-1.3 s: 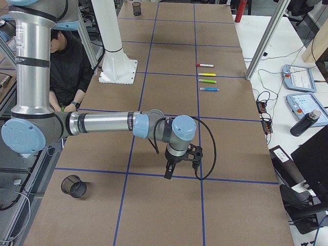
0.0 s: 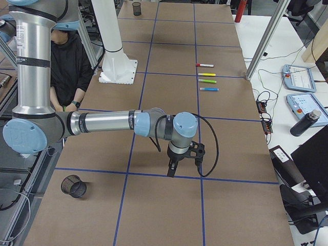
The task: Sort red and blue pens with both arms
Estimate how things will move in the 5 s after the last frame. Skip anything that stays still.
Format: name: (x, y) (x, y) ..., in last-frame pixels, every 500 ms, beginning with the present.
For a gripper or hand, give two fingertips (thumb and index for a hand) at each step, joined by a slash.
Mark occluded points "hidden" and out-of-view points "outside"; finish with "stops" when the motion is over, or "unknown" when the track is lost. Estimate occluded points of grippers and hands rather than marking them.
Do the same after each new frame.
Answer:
robot's left gripper: outside outside outside (201, 3)/(199, 8) (206, 16)/(204, 22) (207, 35)/(206, 41) (205, 50)/(205, 57) (202, 58)/(202, 64) (201, 60)/(201, 66) (200, 62)/(200, 67) (200, 64)/(200, 68)
robot's right gripper: (174, 157)/(170, 174) (178, 156)/(176, 173) (186, 149)/(187, 166) (195, 134)/(198, 150) (195, 126)/(198, 141) (204, 109)/(208, 122) (210, 95)/(212, 108) (209, 90)/(210, 102) (209, 88)/(210, 99) stops

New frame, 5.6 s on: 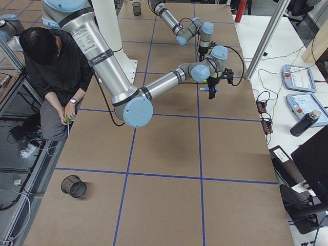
white pen with red cap: hidden hidden hidden hidden (211, 53) hidden hidden hidden (213, 40) stops
hand on the left: (66, 120)/(66, 125) (66, 120)/(66, 125) (66, 120)/(67, 125) (66, 120)/(67, 125) (66, 121)/(67, 126) (66, 124)/(67, 129) (67, 125)/(67, 131) (68, 127)/(68, 133) (69, 129)/(69, 135) stops
robot's left gripper: (199, 64)/(199, 68) (199, 65)/(199, 68) (200, 65)/(200, 66) (203, 58)/(203, 59) (206, 51)/(206, 53) (207, 44)/(208, 45) (207, 42)/(207, 43) stops
robot's right gripper: (209, 88)/(210, 99) (209, 88)/(210, 99) (209, 88)/(210, 99) (210, 86)/(210, 97) (210, 82)/(210, 92) (207, 78)/(208, 87) (206, 82)/(207, 90) (206, 83)/(207, 91) (205, 85)/(206, 92) (204, 88)/(205, 92) (204, 88)/(204, 92)

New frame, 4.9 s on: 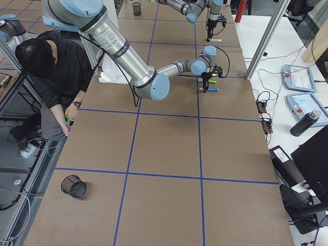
blue pen: (209, 89) (211, 88) (213, 86) (215, 84) (208, 102) (200, 122) (189, 142) (156, 167) (120, 179) (82, 177) (68, 173)
robot's left gripper: (207, 42)/(207, 43) (207, 42)/(207, 43) (207, 42)/(207, 43) (207, 41)/(207, 42) (206, 33)/(206, 34) (202, 17)/(201, 18) (193, 3)/(193, 4) outside outside outside outside
robot's right gripper: (204, 88)/(205, 92) (203, 88)/(204, 92) (203, 89)/(204, 91) (208, 85)/(208, 87) (208, 93)/(209, 95) (203, 115)/(204, 117) (183, 143)/(185, 146) (152, 168)/(153, 171) (110, 183)/(110, 187) (77, 177)/(76, 181) (64, 166)/(62, 170)

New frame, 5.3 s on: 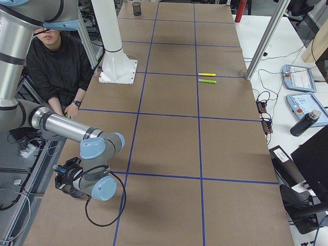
blue pen: (63, 171) (58, 173) (62, 178) (67, 184) (70, 187) stops
hand on the left: (66, 120)/(67, 127) (67, 120)/(67, 126) (66, 119)/(66, 125) (65, 118)/(65, 124) (64, 117)/(65, 123) (63, 116)/(64, 122) (60, 112)/(59, 117) (57, 108)/(54, 111) (52, 92)/(49, 92) (49, 80)/(46, 77) (50, 80)/(46, 77)
robot's right gripper: (60, 166)/(57, 170) (56, 168)/(53, 171) (60, 166)/(51, 177) (77, 166)/(64, 185) (119, 178)/(110, 198) (155, 172)/(150, 192) (174, 164)/(171, 183) (177, 154)/(175, 173) (177, 152)/(175, 171) stops

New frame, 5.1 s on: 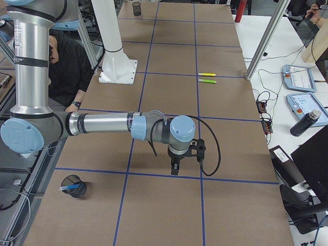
robot's right gripper: (175, 152)/(174, 170) (175, 153)/(174, 171) (175, 153)/(173, 172) (175, 152)/(174, 170) (179, 147)/(179, 165) (179, 145)/(180, 163) (178, 148)/(178, 166) (178, 153)/(176, 172) (182, 151)/(180, 170) stops

